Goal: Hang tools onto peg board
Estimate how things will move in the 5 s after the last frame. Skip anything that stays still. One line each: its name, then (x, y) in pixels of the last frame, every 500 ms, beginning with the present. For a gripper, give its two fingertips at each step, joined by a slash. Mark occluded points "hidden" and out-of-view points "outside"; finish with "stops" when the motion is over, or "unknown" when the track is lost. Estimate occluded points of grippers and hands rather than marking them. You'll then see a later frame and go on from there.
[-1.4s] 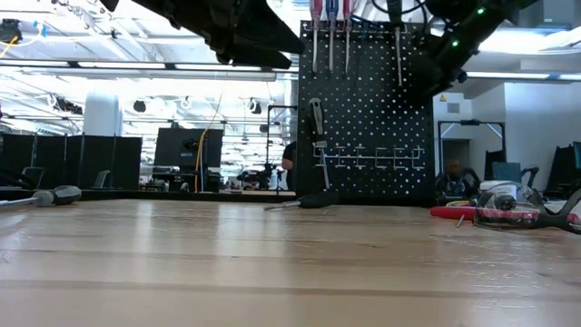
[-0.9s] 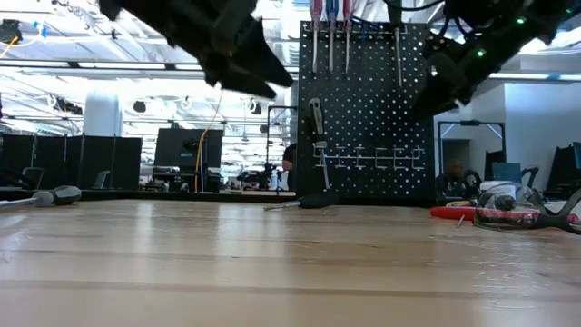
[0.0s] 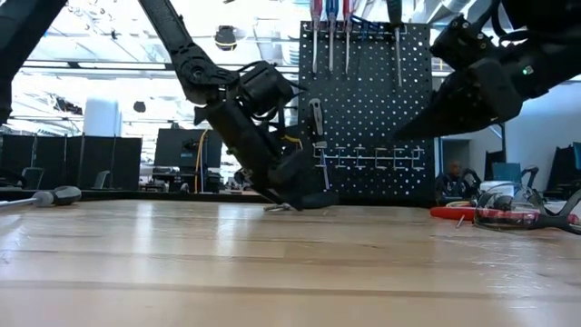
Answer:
black-handled screwdriver: (307, 202) (308, 156) (308, 110) (309, 76) (309, 65) (309, 67) (339, 63) (343, 78) (341, 107) (342, 127) (341, 137)
robot's left gripper: (281, 217)/(292, 219) (273, 228)/(274, 229) (282, 151)/(283, 150) (300, 88)/(301, 87) (300, 90)/(300, 88) (299, 96)/(300, 95) (269, 167)/(272, 167) stops
robot's right gripper: (394, 135)/(393, 136) (389, 155)/(392, 157) (366, 163)/(374, 169) (326, 58)/(328, 79) (340, 11)/(337, 32) (314, 15)/(312, 27) (331, 33)/(336, 37) (331, 56)/(338, 56) (327, 89)/(333, 89) (333, 104)/(340, 105) (329, 98)/(344, 101)

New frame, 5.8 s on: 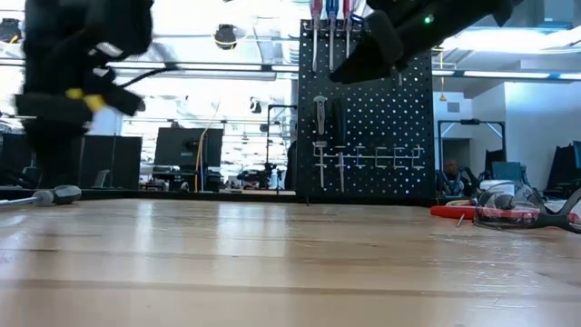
gray and black screwdriver: (42, 197) (42, 197) (130, 200) (269, 203) (278, 206) (281, 207) (320, 166) (319, 135) (328, 77) (338, 75) (352, 80)
robot's left gripper: (57, 175)/(56, 179) (1, 211)/(17, 216) (80, 206)/(81, 207) (225, 98)/(225, 98) (250, 181)/(250, 182) (252, 223)/(252, 224) (302, 168)/(302, 168) (300, 140)/(300, 140) (309, 85)/(309, 85) (310, 84)/(310, 84) (278, 136)/(283, 138)
robot's right gripper: (333, 81)/(343, 83) (331, 78)/(341, 80) (332, 77)/(340, 84) (349, 91)/(355, 107) (350, 90)/(355, 107) (357, 99)/(359, 114) (359, 135)/(360, 146) (372, 104)/(379, 120) (356, 71)/(358, 93) (356, 42)/(355, 54) (363, 47)/(368, 52)

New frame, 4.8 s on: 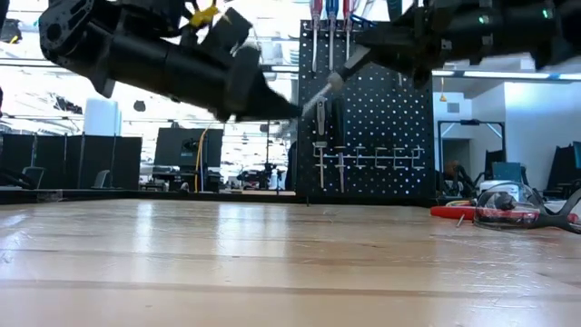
gray and black screwdriver: (344, 74) (363, 90) (360, 85) (362, 112) (362, 133) (360, 143) stops
robot's left gripper: (298, 114)/(302, 113) (275, 141)/(281, 143) stops
robot's right gripper: (357, 43)/(358, 52) (359, 60)/(365, 59) (355, 57)/(361, 56) (355, 85)/(360, 83) (354, 103)/(361, 102) (350, 98)/(364, 93) (404, 96)/(411, 93) (474, 178)/(481, 177) (474, 194)/(472, 189) (473, 217)/(467, 209) (470, 215)/(467, 211)

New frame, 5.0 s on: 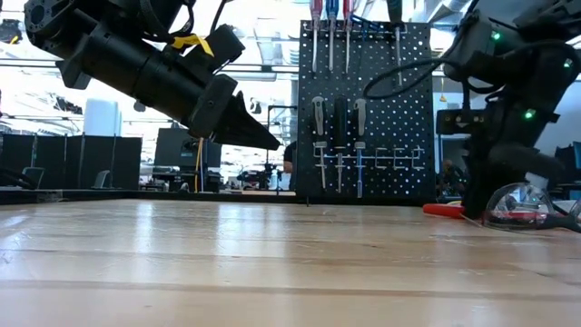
red T-handle hex key: (452, 213) (404, 204) (406, 205) (403, 205) (385, 206) (352, 210) (318, 211) (297, 211) (293, 211) (306, 177) (310, 143)
robot's left gripper: (272, 143)/(277, 145) (272, 143)/(278, 145) (273, 144)/(278, 146) (274, 144)/(278, 146) (274, 143)/(279, 145) (274, 143)/(279, 144) (297, 171)/(305, 174) (280, 200)/(289, 203) (286, 218)/(290, 221) (288, 188)/(289, 194) (302, 117)/(302, 128)
robot's right gripper: (470, 215)/(467, 211) (410, 130)/(410, 130) (416, 167)/(417, 161) (421, 198)/(427, 196) (426, 220)/(426, 219) (410, 212)/(411, 212) (373, 216)/(373, 216) (356, 211)/(356, 211) (343, 196)/(343, 196) (346, 167)/(347, 168) (321, 121)/(327, 132)

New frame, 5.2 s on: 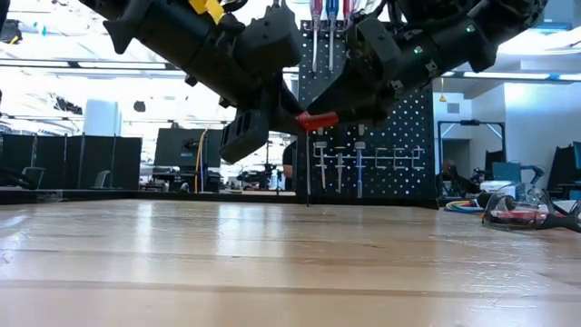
red T-handle hex key: (310, 135) (316, 136) (355, 115) (395, 92) (385, 118) (384, 144) (385, 152) stops
red T-handle hex key: (516, 216) (516, 216) (516, 216) (516, 216) (516, 216) (516, 216) (516, 216) (516, 216) (516, 216) (516, 216) (503, 215)
clear safety glasses: (533, 209) (533, 209) (533, 209) (533, 209) (533, 209) (533, 209) (533, 209) (533, 209) (533, 209) (533, 209) (516, 208)
robot's left gripper: (302, 118)/(302, 128) (301, 118)/(301, 130) (257, 129)/(261, 159) (251, 144)/(255, 171) (251, 144)/(256, 171) (252, 145)/(256, 172) (252, 146)/(256, 172) (252, 147)/(256, 173) (263, 153)/(267, 178) stops
robot's right gripper: (312, 108)/(316, 120) (314, 117)/(316, 120) (366, 90)/(368, 90) (398, 72)/(400, 72) (387, 102)/(389, 102) (384, 130)/(388, 129) (385, 113)/(395, 114) (446, 134)/(435, 136) (520, 190)/(494, 186) (536, 228)/(510, 219) (481, 221)/(475, 217)

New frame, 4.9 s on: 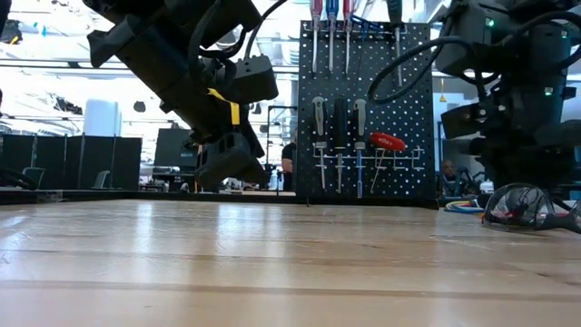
red T-handle hex key: (516, 216) (451, 210) (444, 211) (444, 211) (433, 211) (411, 183) hidden hidden hidden (407, 200) (346, 107)
clear safety glasses: (533, 209) (448, 204) (440, 206) stops
robot's left gripper: (262, 154)/(266, 179) (262, 155)/(268, 178) (258, 157)/(263, 181) (259, 159)/(264, 182) (258, 160)/(263, 183) (258, 160)/(263, 184) (260, 160)/(265, 183) (259, 160)/(265, 183) (260, 163)/(264, 186) (260, 164)/(265, 187) (278, 149)/(294, 162)
robot's right gripper: (511, 229)/(502, 226) (392, 156)/(392, 155) (433, 155)/(433, 151) (466, 217)/(465, 206) (452, 222)/(452, 220) (431, 195)/(432, 193) (417, 166)/(417, 164) (437, 186)/(443, 182) (453, 212)/(457, 210) (448, 202)/(448, 202) (373, 135)/(373, 135)

